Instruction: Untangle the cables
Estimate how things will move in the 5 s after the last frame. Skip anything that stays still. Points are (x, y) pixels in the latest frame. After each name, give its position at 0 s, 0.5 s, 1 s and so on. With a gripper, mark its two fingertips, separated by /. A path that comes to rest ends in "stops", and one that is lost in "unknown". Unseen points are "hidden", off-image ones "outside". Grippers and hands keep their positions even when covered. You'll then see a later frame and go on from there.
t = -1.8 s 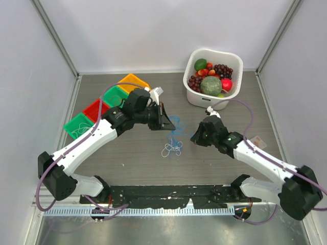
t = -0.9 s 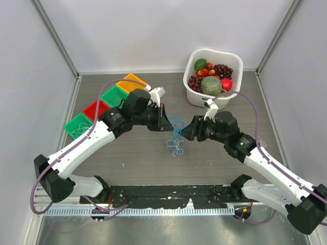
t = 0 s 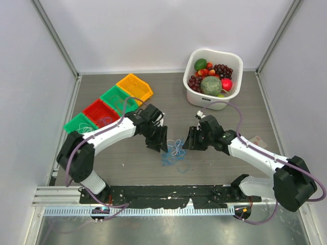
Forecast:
white cable: (175, 147) (177, 148) (176, 147) (167, 140) (172, 132) (174, 140) stops
blue cable: (173, 158) (173, 158) (166, 145) (165, 128) (168, 106) (155, 86) (147, 79) (117, 74) (99, 79) (99, 105) (103, 115)
blue cable: (174, 159) (174, 159) (168, 150) (162, 143) (173, 129) (178, 128) (180, 131) stops
blue cable: (174, 155) (174, 155) (170, 150) (163, 144) (174, 131) (181, 132) (182, 135) stops
robot's left gripper: (161, 151)/(167, 151) (169, 151)/(172, 151) (157, 130)/(157, 130) (164, 95)/(164, 95) (168, 70)/(168, 70) (134, 35)/(134, 35) (135, 41)/(135, 41) (90, 30)/(90, 30) (74, 36)/(74, 36) (78, 76)/(78, 76) (92, 103)/(92, 103)
robot's right gripper: (183, 147)/(189, 148) (184, 149)/(186, 149) (199, 128)/(199, 128) (181, 123)/(191, 122) (163, 115)/(169, 113) (187, 138)/(196, 137) (190, 135)/(200, 135) (197, 138)/(207, 138) (194, 140)/(204, 139) stops

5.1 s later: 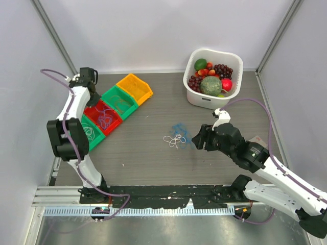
white cable: (174, 140) (174, 140) (174, 140) (172, 137) (168, 132) (163, 126) (175, 134) (182, 134) stops
blue cable: (180, 132) (180, 132) (180, 132) (180, 125) (179, 114) (178, 103) (173, 81) (160, 53) (151, 63) (109, 106) (103, 116)
blue cable: (182, 136) (182, 136) (182, 136) (180, 132) (177, 125) (173, 118) (177, 127) (175, 141) stops
robot's left gripper: (94, 106)/(94, 105) (89, 119)/(100, 109) (137, 118)/(150, 113) (167, 126)/(178, 121) (179, 124)/(179, 124) (178, 102)/(178, 102) (181, 89)/(181, 89) (167, 63)/(167, 63) (153, 62)/(153, 62) (109, 94)/(109, 94) (99, 105)/(99, 104)
robot's right gripper: (193, 139)/(203, 138) (186, 135)/(197, 135) (182, 136)/(193, 137) (190, 139)/(200, 140) (189, 140)/(200, 142) (184, 122)/(194, 122) (177, 106)/(181, 105) (184, 141)/(188, 141) (186, 132)/(191, 132) (192, 134)/(198, 134) (193, 136)/(199, 136)

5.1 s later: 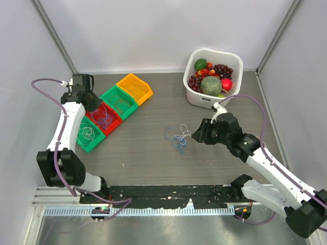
white cable: (183, 134) (183, 134) (183, 134) (183, 134) (183, 134) (183, 134) (182, 136) (179, 142) stops
blue cable: (177, 141) (177, 141) (177, 141) (177, 141) (179, 143) (180, 144) (181, 146) (181, 151) stops
robot's left gripper: (99, 106)/(99, 106) (96, 117)/(102, 110) (129, 121)/(140, 114) (167, 136)/(178, 136) (168, 141)/(175, 144) (167, 135)/(176, 140) (173, 143)/(175, 145) (174, 147)/(174, 147) (165, 137)/(165, 137) (166, 144)/(177, 145) (173, 140)/(178, 139)
robot's right gripper: (192, 136)/(199, 136) (188, 136)/(194, 137) (183, 131)/(192, 132) (187, 138)/(196, 141) (186, 138)/(194, 140) (186, 137)/(194, 140) (185, 137)/(193, 141) (184, 136)/(188, 138) (185, 135)/(189, 137) (186, 142)/(194, 144) (183, 156)/(188, 157)

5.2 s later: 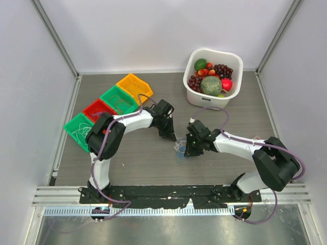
white cable: (179, 144) (154, 113) (148, 111) (139, 131) (142, 144) (141, 144) stops
blue cable: (182, 152) (187, 129) (221, 116) (269, 106) (283, 101) (230, 105) (184, 109) (203, 107) (177, 99) (183, 106) (133, 108)
robot's left gripper: (175, 140)/(175, 140) (146, 106)/(146, 106) (133, 110)/(133, 110) (133, 125)/(133, 125) (139, 135)/(149, 135) (168, 108)/(180, 118) (198, 95)/(202, 100) (193, 103)/(196, 108) (181, 97)/(187, 105) (196, 104)/(197, 104) (140, 84)/(140, 84)
robot's right gripper: (185, 155)/(187, 155) (211, 141)/(211, 141) (245, 115)/(245, 115) (293, 104)/(293, 104) (289, 86)/(289, 86) (221, 87)/(221, 87) (196, 93)/(196, 93) (193, 90)/(193, 90) (190, 90)/(190, 90) (190, 90)/(190, 90) (193, 97)/(207, 100)

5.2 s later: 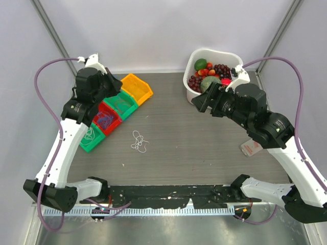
blue cable: (110, 108) (108, 116) (104, 116) (105, 118) stops
robot's left gripper: (122, 83)/(122, 83) (107, 87)/(107, 87) (101, 85)/(101, 85) (100, 91)/(100, 91) (97, 112)/(97, 112) (97, 119)/(109, 109) (125, 133)/(135, 129) (136, 136)/(141, 134) (133, 132)/(141, 130) (134, 139)/(140, 139) (140, 146)/(143, 146)
robot's right gripper: (193, 100)/(208, 102) (189, 103)/(204, 105) (190, 101)/(204, 104) (191, 103)/(205, 106) (190, 105)/(203, 108) (190, 110)/(203, 113) (161, 140)/(169, 138) (149, 145)/(154, 143) (146, 143)/(149, 142) (144, 142)/(144, 142) (146, 144)/(146, 144)

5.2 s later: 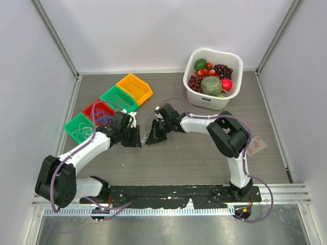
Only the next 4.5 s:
white cable: (143, 140) (143, 140) (143, 140) (143, 140) (146, 136) (149, 132) (151, 129) (153, 127) (156, 126) (153, 134)
robot's left gripper: (137, 146)/(141, 146) (134, 145)/(142, 147) (134, 142)/(142, 139) (136, 150)/(141, 144) (131, 138)/(132, 137) (121, 135)/(121, 135) (122, 134)/(122, 134) (112, 134)/(112, 134) (90, 134)/(90, 134) (107, 137)/(107, 137)
robot's right gripper: (147, 144)/(147, 144) (146, 144)/(146, 144) (147, 144)/(147, 144) (147, 143)/(147, 143) (159, 136)/(159, 136) (188, 125)/(188, 125) (194, 128)/(194, 128) (203, 128)/(203, 128) (223, 126)/(223, 126) (206, 131)/(206, 131)

